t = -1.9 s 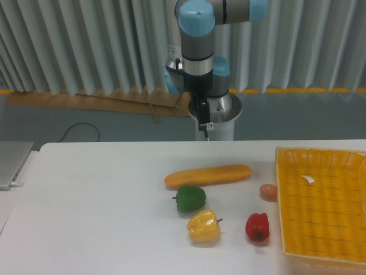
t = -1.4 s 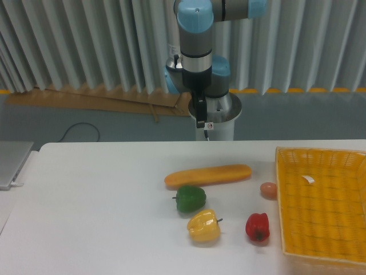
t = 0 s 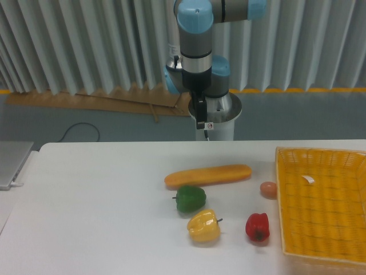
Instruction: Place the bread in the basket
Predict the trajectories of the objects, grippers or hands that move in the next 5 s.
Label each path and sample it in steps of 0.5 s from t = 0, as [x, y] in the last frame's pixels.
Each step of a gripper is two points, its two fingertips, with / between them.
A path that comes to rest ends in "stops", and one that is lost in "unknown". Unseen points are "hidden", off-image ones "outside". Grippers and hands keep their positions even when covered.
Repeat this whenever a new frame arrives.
gripper: [200, 128]/[195, 109] [200, 129]/[196, 110] [203, 141]/[198, 121] [211, 149]/[205, 129] [217, 160]/[211, 140] [222, 166]/[215, 147] [223, 175]/[217, 157] [222, 165]/[215, 147] [217, 161]/[211, 142] [222, 168]/[215, 150] [225, 179]/[218, 160]

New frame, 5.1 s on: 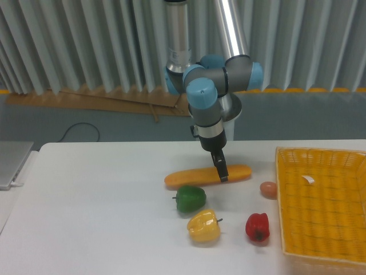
gripper: [224, 181]/[218, 162] [223, 179]/[218, 160] [223, 179]/[216, 160] [225, 183]/[218, 165] [226, 193]/[219, 173] [220, 185]/[214, 167] [224, 185]/[217, 166] [222, 181]/[215, 163] [219, 183]/[212, 165] [224, 195]/[216, 177] [221, 191]/[214, 173]

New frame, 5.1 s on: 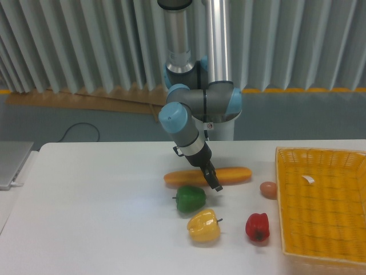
gripper: [220, 189]/[213, 171] [218, 187]/[211, 169] [215, 183]/[213, 178] [215, 182]/[215, 180] [217, 181]/[216, 179] [193, 187]/[179, 170] [216, 177]/[202, 160] [221, 174]/[207, 157] [217, 179]/[203, 162] [220, 184]/[206, 167] [221, 185]/[208, 168]

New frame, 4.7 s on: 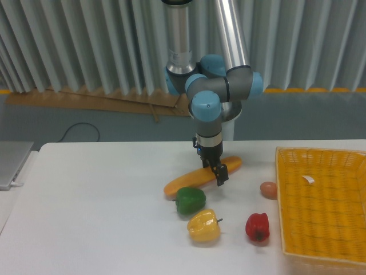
long orange baguette: [202, 176] [204, 178] [206, 180] [208, 182] [208, 181] [206, 172] [212, 157] [234, 149] [261, 151] [284, 152] [303, 153]
gripper: [221, 184]/[208, 167] [223, 187]/[211, 170] [220, 184]/[214, 176] [219, 182]/[217, 180] [218, 181]/[218, 181] [216, 171]/[216, 170] [219, 156]/[219, 156] [245, 147]/[245, 146] [266, 156]/[266, 155] [298, 154]/[298, 153] [313, 156]/[312, 155]

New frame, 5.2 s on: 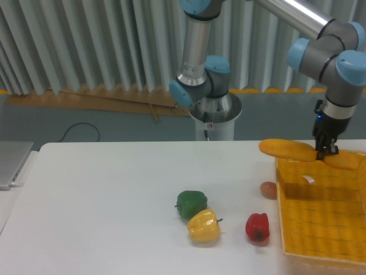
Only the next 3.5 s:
long orange baguette: [308, 154] [316, 167] [315, 173] [313, 181] [313, 189] stops
gripper: [318, 157]/[318, 156] [328, 169]/[328, 169] [323, 176]/[323, 174] [330, 186]/[322, 163] [333, 185]/[326, 162] [321, 175]/[313, 153] [298, 172]/[289, 150] [259, 156]/[255, 134]

